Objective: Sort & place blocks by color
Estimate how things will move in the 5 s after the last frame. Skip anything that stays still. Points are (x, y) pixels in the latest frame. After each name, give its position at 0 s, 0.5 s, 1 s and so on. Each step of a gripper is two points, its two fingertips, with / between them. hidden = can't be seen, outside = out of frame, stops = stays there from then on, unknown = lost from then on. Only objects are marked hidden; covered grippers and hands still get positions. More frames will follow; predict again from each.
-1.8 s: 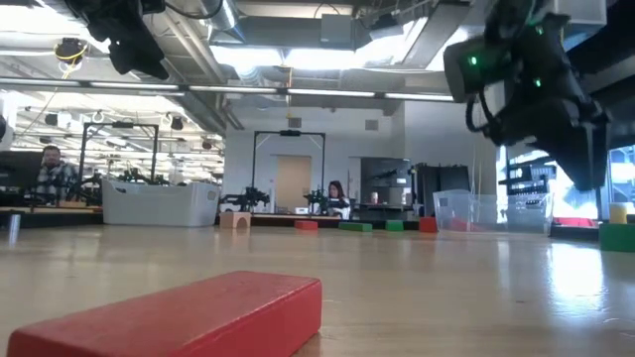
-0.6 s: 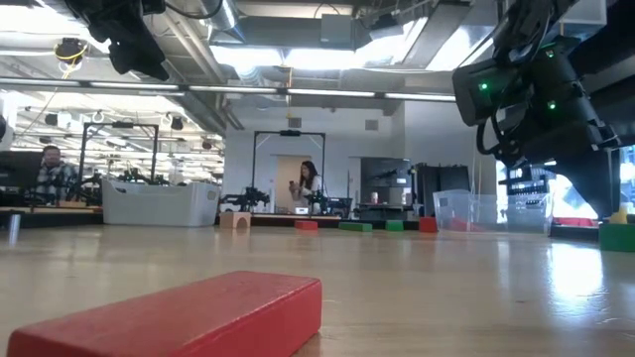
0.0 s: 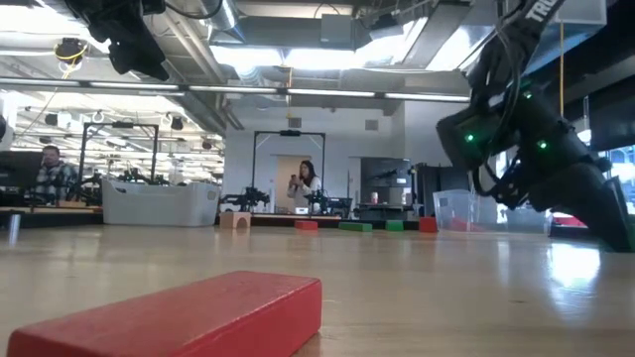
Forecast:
green rectangular block: (619, 237) (573, 234) hidden hidden hidden hidden hidden hidden hidden hidden hidden
robot's left gripper: (168, 78)/(165, 61) (168, 78)/(165, 61) (168, 78)/(165, 61) (169, 77)/(164, 62) (170, 78)/(164, 64) (170, 78)/(164, 64) (170, 78)/(165, 65) (170, 79)/(165, 66) (167, 81)/(164, 67) (156, 88)/(151, 74) (145, 71)/(134, 46)
robot's right gripper: (628, 255)/(631, 244) (581, 244)/(584, 239) (550, 152)/(551, 152) (614, 57)/(624, 62) outside outside outside outside outside outside (571, 11)/(622, 29)

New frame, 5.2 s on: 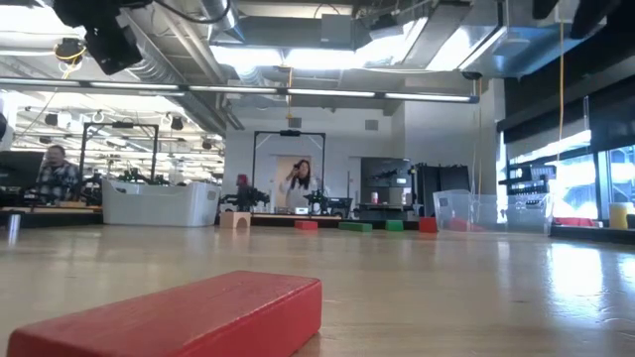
robot's left gripper: (134, 60)/(119, 31) (142, 43)/(132, 6) (91, 27)/outside outside outside outside outside outside outside outside outside/(0, 178)
robot's right gripper: (540, 22)/(576, 40) (496, 24)/(516, 38) (476, 21)/(489, 30) (452, 23)/(469, 33) (455, 24)/(467, 36) outside stops

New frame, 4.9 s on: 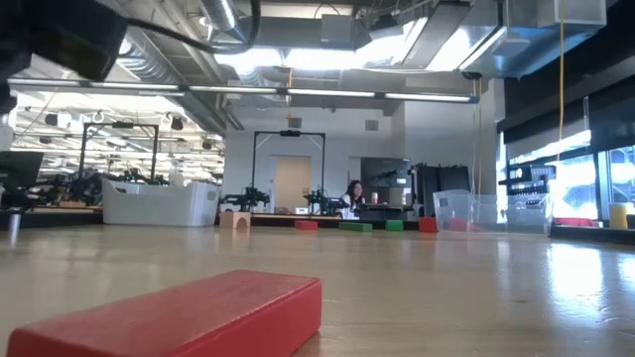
plain wooden rectangular block: hidden (118, 100) (180, 117) hidden hidden hidden hidden hidden hidden hidden hidden
robot's left gripper: outside (132, 113)/(145, 106) (187, 121)/(198, 119) (180, 164)/(189, 166) (172, 197)/(181, 201) (172, 194)/(185, 199) (226, 163)/(240, 161) (236, 185)/(250, 186) (229, 205)/(243, 209) (228, 210)/(242, 212) (229, 214)/(243, 217)

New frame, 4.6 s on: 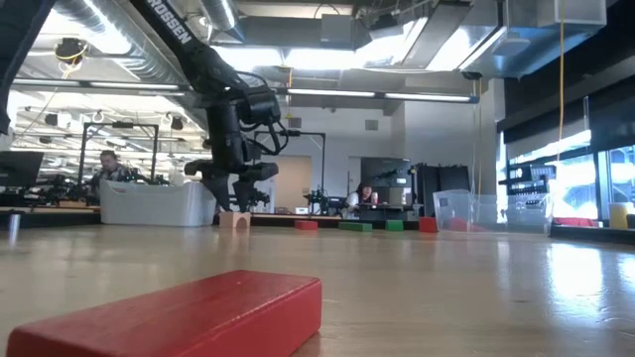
wooden arch block: (235, 220) (235, 220) (235, 220) (235, 220) (235, 220) (235, 220) (235, 220) (238, 220) (240, 205) (244, 172) (189, 156)
robot's left gripper: (229, 210)/(243, 212) (229, 215)/(243, 217) (224, 217)/(237, 221) (217, 217)/(229, 222) (229, 195)/(241, 199) (238, 203)/(251, 207) (231, 207)/(244, 213) (227, 222)/(240, 228) (230, 226)/(235, 228) (243, 177)/(245, 178) (184, 159)/(186, 160)

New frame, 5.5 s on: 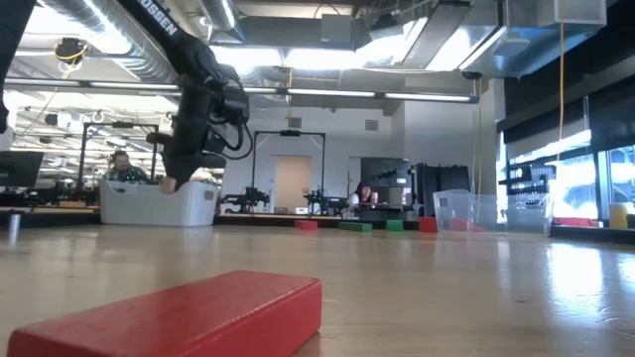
long green block: (355, 227) (355, 227) (355, 227) (355, 227) (355, 227) (355, 227) (355, 227) (355, 227) (356, 223) (362, 205) (387, 118)
robot's left gripper: (175, 190)/(177, 191) (177, 189)/(183, 192) (198, 138)/(204, 140) (204, 83)/(209, 81) (203, 80)/(208, 77) (201, 80)/(207, 78) (196, 83)/(202, 82) (196, 83)/(202, 82) (196, 83)/(202, 82) (196, 83)/(202, 82) (204, 81)/(208, 79)
robot's right gripper: outside outside outside (367, 37)/(383, 56) (375, 124)/(396, 130) (356, 170)/(375, 175) (350, 208)/(369, 210) (353, 231)/(371, 232) (358, 233)/(365, 233) (364, 208)/(371, 209) (393, 121)/(399, 126)

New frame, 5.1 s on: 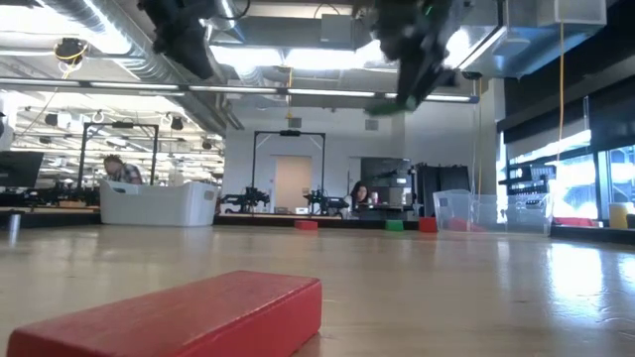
long green block: (391, 106) (526, 21) hidden hidden hidden hidden hidden hidden hidden hidden hidden
robot's left gripper: (207, 79)/(212, 77) (239, 63)/(236, 58) (242, 83)/(239, 78) (241, 84)/(238, 80) (240, 87)/(237, 83) (239, 89)/(237, 85) (236, 94)/(235, 91) stops
robot's right gripper: (400, 106)/(407, 112) outside/(556, 12) outside outside outside outside outside outside outside outside outside

